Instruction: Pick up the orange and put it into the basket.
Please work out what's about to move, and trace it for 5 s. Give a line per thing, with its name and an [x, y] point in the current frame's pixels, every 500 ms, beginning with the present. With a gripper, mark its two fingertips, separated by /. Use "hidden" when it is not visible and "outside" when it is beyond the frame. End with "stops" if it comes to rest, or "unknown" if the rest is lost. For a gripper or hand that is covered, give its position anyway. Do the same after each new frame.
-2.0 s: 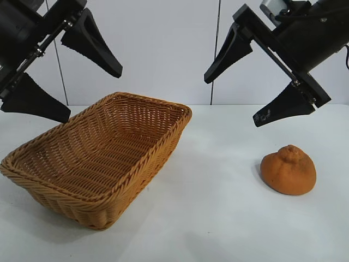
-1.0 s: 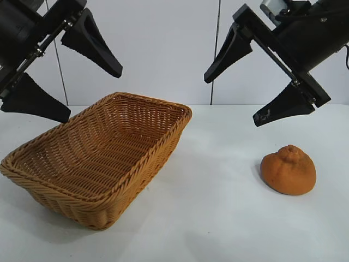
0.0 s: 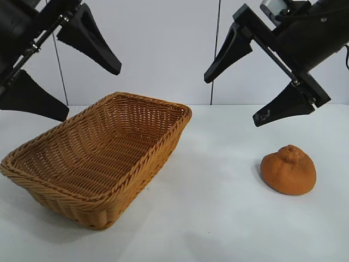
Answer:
brown wicker basket: [97, 159] [97, 159] [97, 159] [97, 159] [97, 159] [99, 158] [107, 151] [114, 134] [120, 132] [135, 149] [135, 168]
left gripper: [119, 73]/[66, 119] [79, 77]/[3, 132] [73, 113]/[1, 166] [80, 159]/[13, 209] [80, 173]/[25, 220] [71, 184]/[39, 214] [59, 169]/[43, 191] [45, 141]/[40, 159] [44, 135]/[24, 133] [62, 147]/[37, 138] [65, 166]/[42, 157]

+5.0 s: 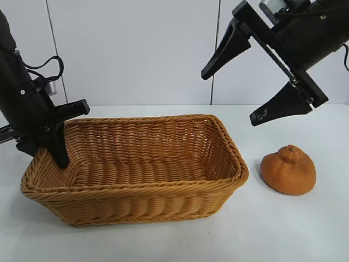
left gripper: [65, 168]/[43, 159] [86, 138]/[36, 157] [42, 108]/[0, 120] [7, 112]/[0, 124] outside outside outside outside outside outside outside
right gripper: [203, 77]/[252, 123] [203, 77]/[251, 123] [203, 77]/[251, 123] [203, 78]/[251, 123] [202, 78]/[251, 124] [202, 78]/[251, 124] [202, 78]/[251, 124] [212, 60]/[265, 102] [265, 80]/[327, 99] [278, 119]/[338, 134] [273, 157]/[330, 172]

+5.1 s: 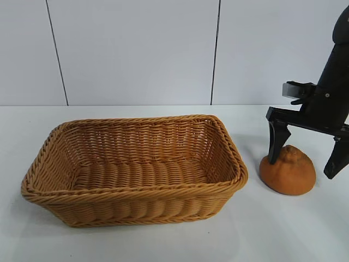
orange with knobby top: [288, 170] [291, 168] [293, 125] [283, 89] [215, 74] [164, 133] [165, 161] [164, 164] stops
right gripper: [272, 163]/[328, 177] [291, 167]/[315, 166] [294, 124]/[316, 118] [284, 88]/[306, 80] [217, 74]/[238, 63] [165, 133]/[183, 124] [156, 149]/[184, 149] [157, 108]/[215, 108] [238, 85]/[294, 86] [314, 82]/[348, 84] outside

